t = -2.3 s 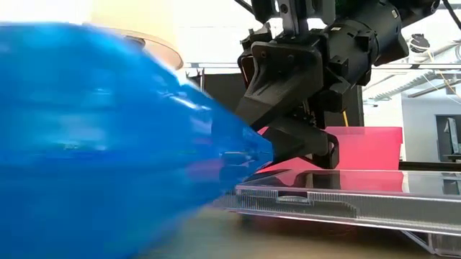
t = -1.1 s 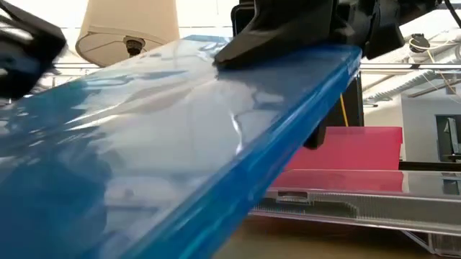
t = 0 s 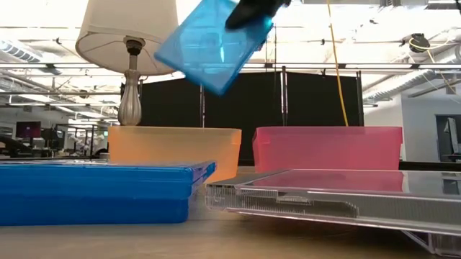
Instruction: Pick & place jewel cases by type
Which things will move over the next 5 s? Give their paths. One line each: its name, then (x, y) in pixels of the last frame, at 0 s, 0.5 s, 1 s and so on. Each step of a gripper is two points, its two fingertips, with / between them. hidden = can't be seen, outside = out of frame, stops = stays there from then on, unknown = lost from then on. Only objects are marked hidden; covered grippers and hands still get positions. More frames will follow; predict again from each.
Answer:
blue Blu-ray case: (215, 42) (205, 82) (199, 110) (194, 122) (194, 128) (193, 135) (193, 169) stops
orange plastic bin: (175, 153) (185, 153) (191, 153) stops
left gripper: outside outside outside outside outside outside outside outside outside (85, 28)/(92, 24) (112, 16)/(119, 12)
right gripper: (225, 27)/(232, 29) (215, 67)/(221, 65) (207, 97)/(212, 94) (202, 106)/(208, 102) (197, 103)/(203, 99) (191, 100)/(197, 95) (183, 77)/(189, 74) outside outside outside outside

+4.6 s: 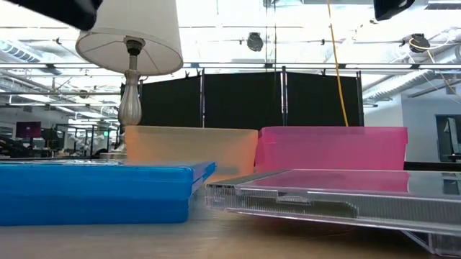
blue Blu-ray case: (94, 173) (94, 173) (94, 173) (94, 173) (94, 173) (91, 173) (73, 172) (68, 172) (71, 172) stops
clear CD jewel case: (353, 190) (353, 190) (353, 190) (353, 190) (353, 190) (353, 190) (353, 190) (353, 190) (356, 190) (372, 190) (383, 190)
clear CD jewel case: (425, 212) (425, 212) (425, 212) (425, 212) (425, 212) (425, 212) (425, 212) (425, 212) (425, 212) (422, 212) (402, 210)
left gripper: (85, 28)/(92, 24) (119, 13)/(125, 9) (182, 20)/(190, 15) (237, 62)/(247, 56) (252, 134)/(261, 129) (234, 171)/(244, 167) (219, 191)/(231, 187) (224, 197)/(238, 193) (235, 196)/(249, 192) (259, 190)/(271, 186) (289, 183)/(300, 178)

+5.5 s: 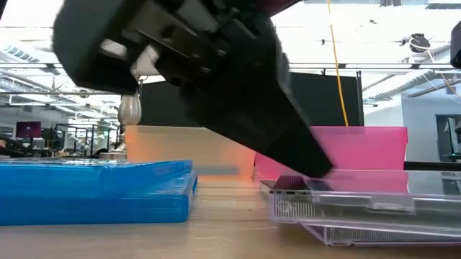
clear CD jewel case: (395, 191) (379, 189) (370, 188) (370, 188) (375, 188) (388, 188) (393, 189) (395, 189) (405, 189) (418, 189) (428, 189)
left gripper: (318, 176)/(329, 170) (281, 137)/(292, 131) (244, 129)/(256, 123) (236, 162)/(246, 157) (241, 186)/(251, 182) (256, 201)/(266, 196) (258, 199)/(268, 195) (264, 175)/(274, 170) (277, 173)/(286, 168) (291, 177)/(300, 173) (301, 183)/(311, 178)

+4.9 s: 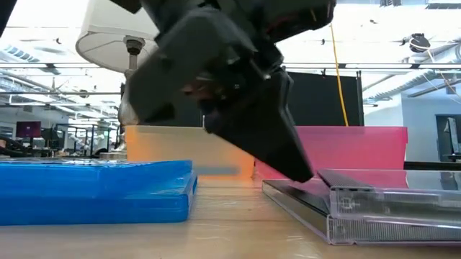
clear CD jewel case: (428, 189) (428, 189) (428, 189) (428, 189) (437, 188) (446, 188) (448, 188) (448, 187) (445, 186) (440, 185) (439, 185)
clear CD jewel case: (384, 206) (384, 206) (384, 206) (384, 206) (393, 206) (400, 206) stops
left gripper: (302, 181)/(310, 176) (300, 193)/(312, 186) (298, 205)/(314, 195) (303, 210)/(321, 199) (324, 225)/(340, 216) (313, 224)/(329, 215) (347, 223)/(363, 214) (393, 225)/(410, 215) (427, 210)/(443, 199) (416, 195)/(430, 184) (418, 193)/(433, 182)

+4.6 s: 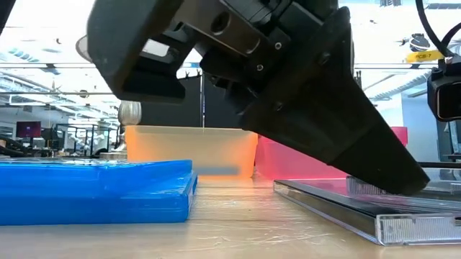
clear CD jewel case: (439, 185) (439, 185) (439, 185) hidden (437, 183) (439, 183) (445, 181) hidden hidden (348, 0) (312, 51)
clear CD jewel case: (402, 205) (402, 205) (402, 205) (402, 205) (400, 201) (409, 201) (415, 203) (397, 200) (393, 199) stops
left gripper: (413, 193)/(426, 183) (420, 193)/(435, 182) (460, 144)/(460, 130) (460, 232)/(460, 219) (460, 214)/(460, 204) (460, 209)/(460, 199) (460, 207)/(460, 198) (460, 210)/(460, 200) (262, 197)/(271, 191) (152, 189)/(166, 185) (156, 192)/(169, 186)

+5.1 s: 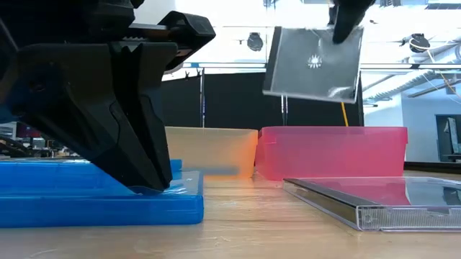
blue Blu-ray case: (88, 196) (88, 196) (91, 194) (97, 192) stops
clear CD jewel case: (314, 63) (318, 105) (310, 134) (303, 144) hidden hidden hidden hidden hidden hidden hidden
left gripper: (156, 193)/(169, 186) (163, 192)/(174, 186) (172, 190)/(183, 183) (186, 181)/(197, 175) (195, 165)/(207, 158) (148, 91)/(160, 85) outside outside outside (6, 128)/(10, 125) (38, 135)/(43, 132)
right gripper: (336, 42)/(334, 39) (328, 82)/(326, 78) (323, 114)/(315, 112) (315, 111)/(305, 109) (304, 68)/(302, 63) outside (294, 2)/(299, 0) (296, 5)/(301, 3) (255, 43)/(259, 47) (178, 73)/(181, 78) (179, 86)/(182, 95)

